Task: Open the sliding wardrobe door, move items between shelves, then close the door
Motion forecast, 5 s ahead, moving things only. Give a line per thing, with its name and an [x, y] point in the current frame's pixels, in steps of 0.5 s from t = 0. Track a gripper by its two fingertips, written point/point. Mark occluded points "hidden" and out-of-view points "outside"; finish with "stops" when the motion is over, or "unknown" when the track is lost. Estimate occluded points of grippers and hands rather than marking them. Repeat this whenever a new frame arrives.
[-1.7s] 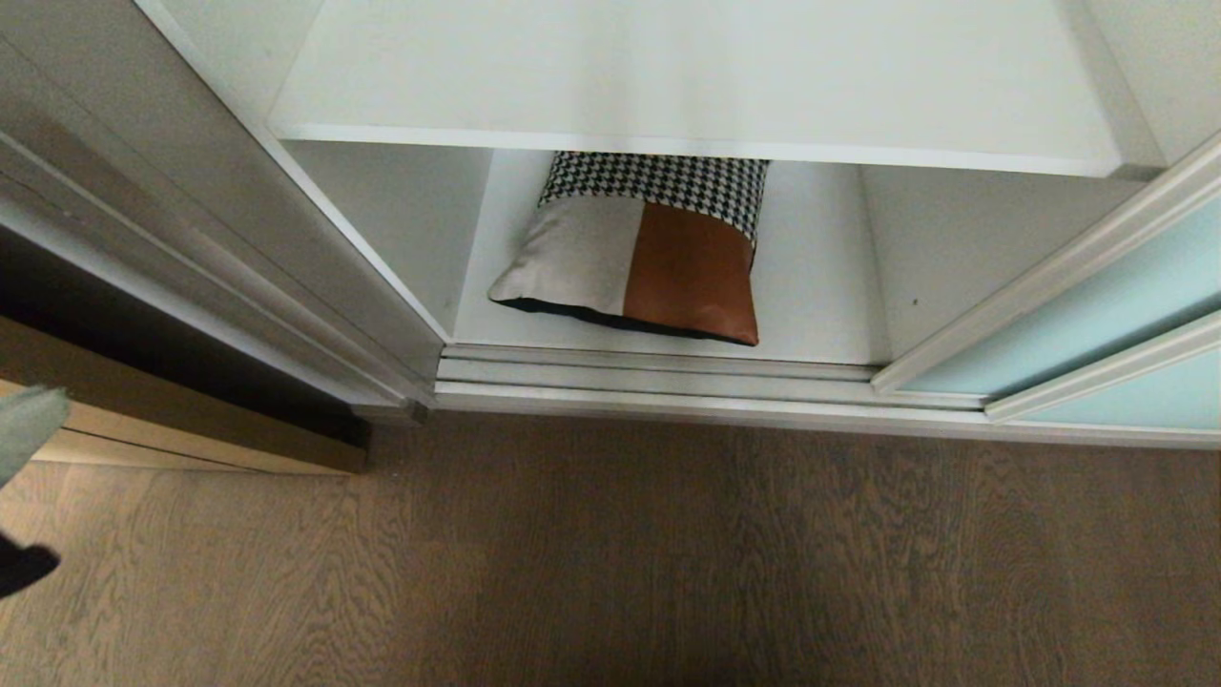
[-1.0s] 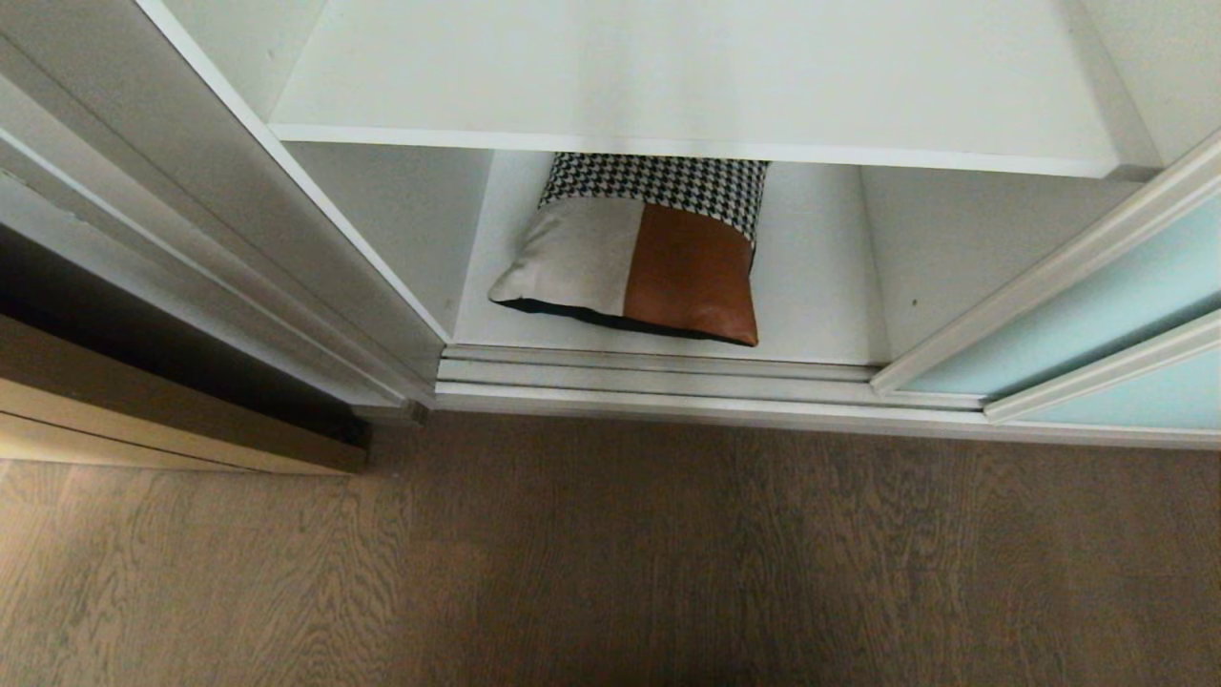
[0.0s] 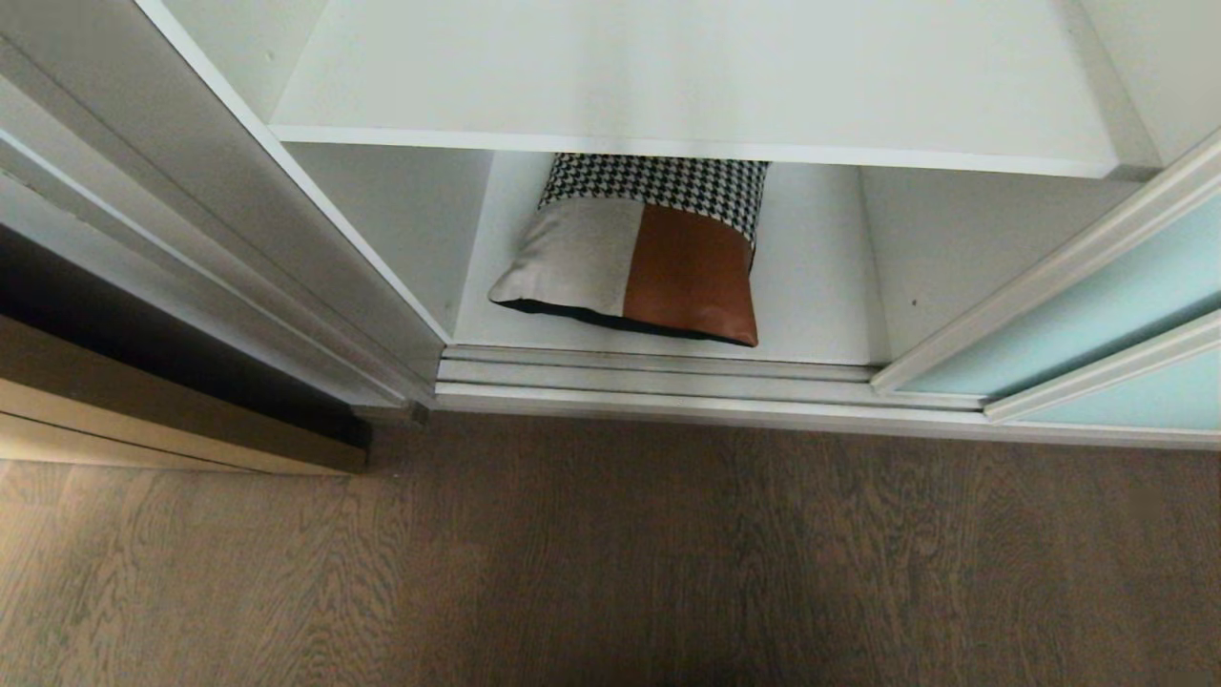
robot's right gripper: outside outside outside outside outside outside outside outside [1076, 368]/[1077, 370] [930, 475]/[931, 476] [836, 501]/[837, 502]

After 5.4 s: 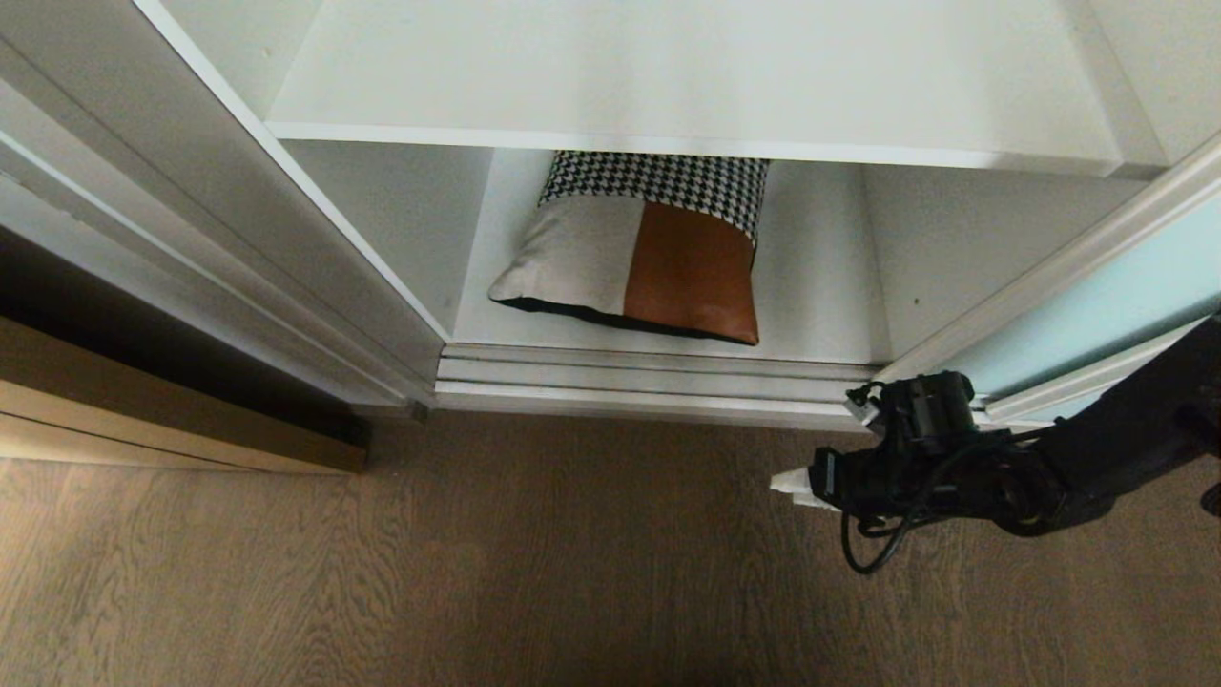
patchwork cushion: [637, 240] [637, 240] [637, 240] [637, 240] [638, 239] [639, 238] [639, 237] [640, 239] [658, 254] [682, 271] [694, 279]
robot's right gripper: [776, 478]/[796, 488] [732, 426]/[766, 445] [714, 372]/[749, 393] [719, 319]/[753, 337] [727, 311]/[762, 328] [730, 312]/[764, 329] [746, 313]/[763, 321] [751, 324]/[752, 325] [767, 349]/[768, 350] [822, 358]/[823, 359] [836, 360]/[837, 361]

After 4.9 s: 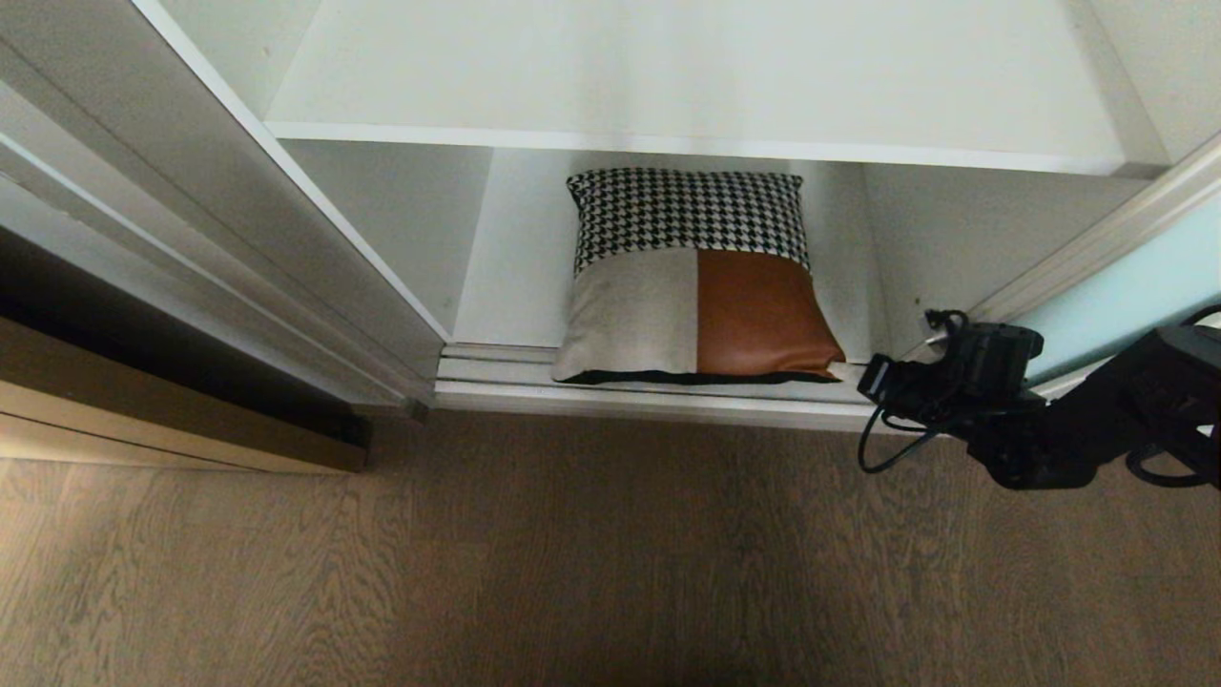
patchwork cushion: [694, 279] [694, 279] [694, 279] [694, 279] [694, 279] [694, 279] [694, 279] [694, 280] [694, 282] [692, 291] [683, 307]
robot's left gripper: outside outside [285, 508]/[286, 507] [491, 503]/[504, 499] [534, 432]/[569, 416] [539, 376]/[582, 367] [543, 369]/[589, 363] [552, 358]/[583, 354] [574, 373]/[575, 373] [564, 388]/[565, 388] [548, 390]/[549, 389]

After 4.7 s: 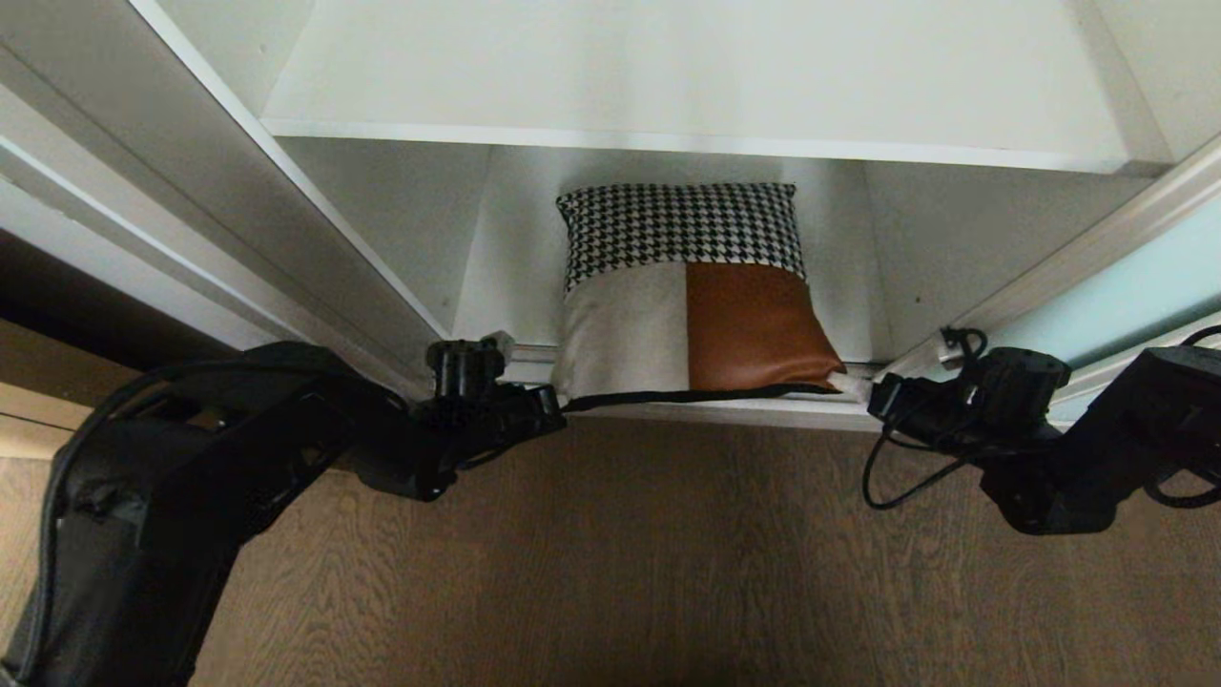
patchwork cushion: [689, 298] [679, 315] [679, 352] [701, 412] [735, 468] [783, 488] [783, 500] [771, 507] [767, 511] [763, 513] [755, 523]
robot's left gripper: [559, 396]/[560, 396] [536, 387]/[537, 387] [533, 399]/[534, 399] [523, 395]/[524, 395] [468, 404]/[470, 404] [390, 392]/[391, 392] [395, 398]/[396, 398] [414, 418]/[416, 418] [428, 449]/[429, 449] [435, 432]/[436, 433] [425, 410]/[426, 411]
robot's right gripper: [838, 372]/[839, 373] [837, 343]/[838, 344] [848, 360]/[849, 360] [924, 366]/[924, 367] [1057, 396]/[1055, 397] outside outside [1189, 446]/[1184, 447] [1168, 449]/[1164, 450] [1154, 448]/[1150, 450] [1152, 449]/[1148, 451]

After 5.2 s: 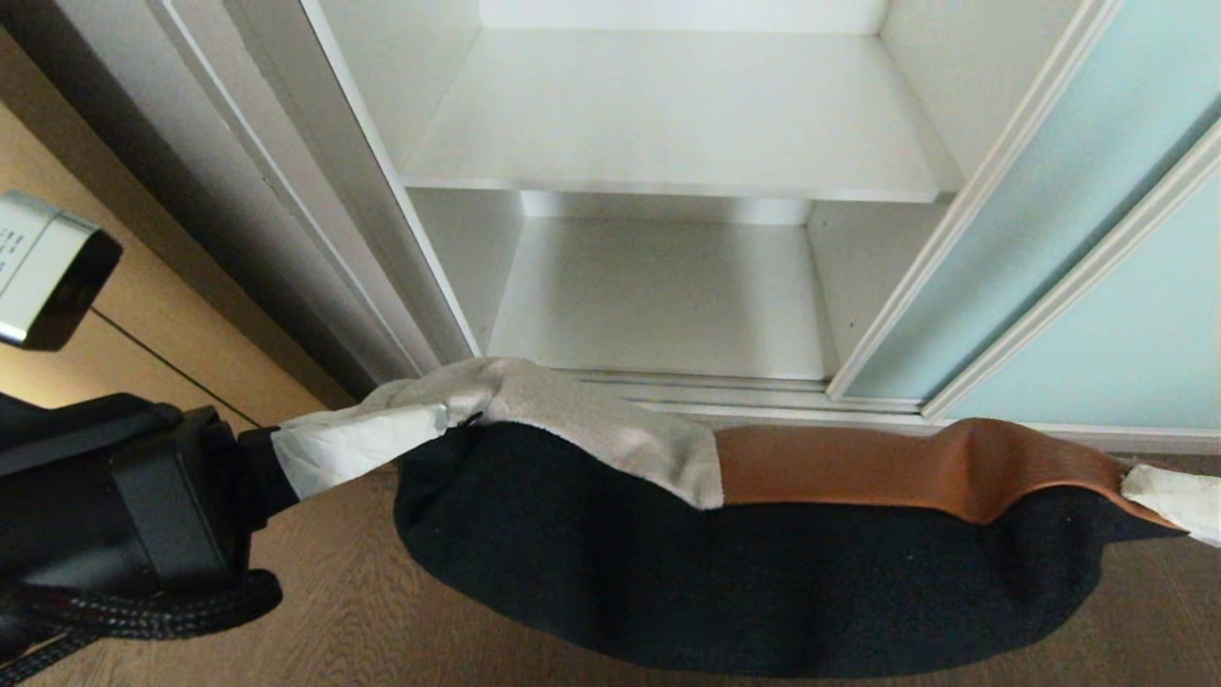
patchwork cushion: [752, 529] [748, 545] [746, 557] [746, 572] [748, 590] [752, 610] [753, 614] [756, 612] [750, 599] stops
robot's left gripper: [422, 402]/[423, 402] [418, 404]/[419, 404] [417, 404]/[417, 405] [416, 403]/[416, 403] [416, 403]/[417, 403] [419, 414]/[419, 415] [418, 417]/[419, 418] [421, 422]/[422, 423] [424, 421]/[425, 422] [427, 425]/[428, 426] [433, 437]/[434, 438]
robot's right gripper: [1147, 450]/[1143, 452] [1131, 442]/[1128, 444] [1128, 444]/[1125, 446] [1128, 446]/[1125, 447] [1127, 448]/[1124, 449] [1123, 447]/[1120, 449] [1119, 441]/[1117, 442] [1109, 399]/[1107, 402] [1102, 402]/[1099, 404] [1096, 405]/[1094, 407] [1091, 406]/[1089, 409]

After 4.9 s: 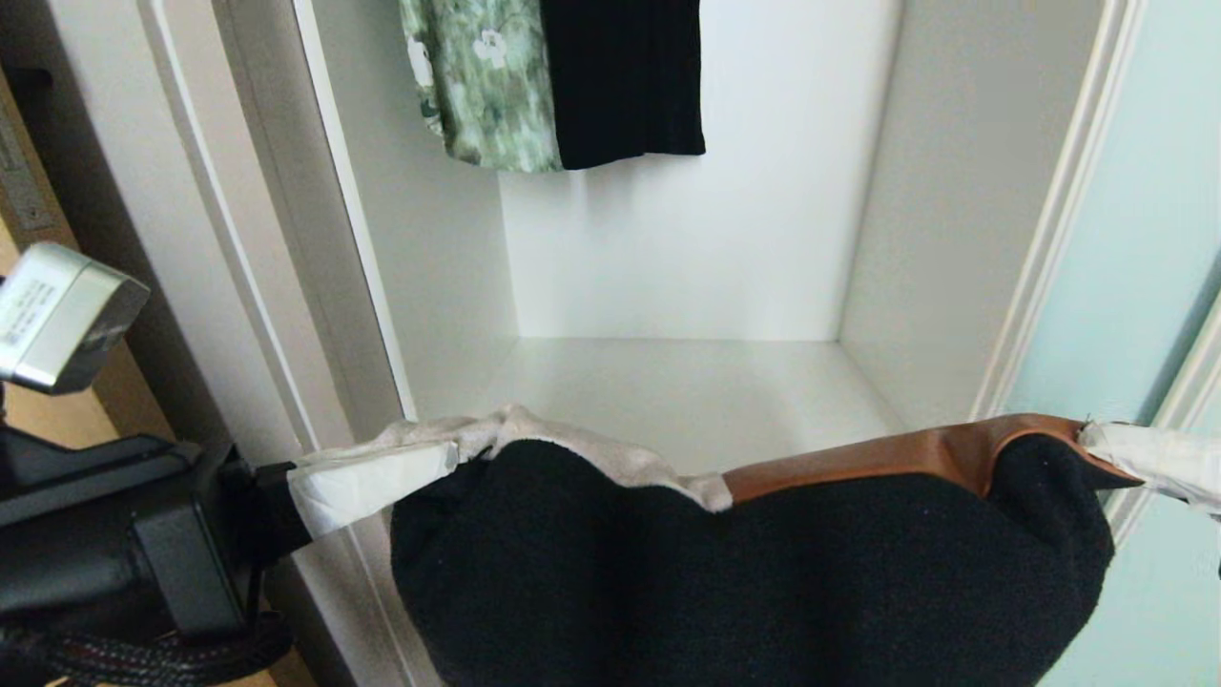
patchwork cushion: [746, 603] [735, 570] [715, 414] [681, 305] [653, 263] [658, 328] [660, 357] [676, 337] [700, 359] [682, 359] [673, 362]
robot's left gripper: [433, 435]/[434, 435] [406, 374]/[407, 374] [430, 229]/[431, 229] [458, 95]/[459, 94] [483, 97]/[485, 96] [512, 251]/[513, 251] [521, 302]/[522, 302] [537, 236]/[538, 236] [564, 301]/[565, 301] [513, 325]/[514, 324] [527, 369]/[528, 369]
robot's right gripper: [1094, 406]/[1092, 408] [1081, 339]/[1079, 342] [1041, 172]/[1039, 176] [933, 56]/[933, 60] [845, 93]/[845, 96] [801, 217]/[802, 218] [813, 277]/[813, 278] [853, 236]/[853, 237] [870, 283]/[869, 285] [844, 318]/[843, 319] [822, 310]/[822, 312]

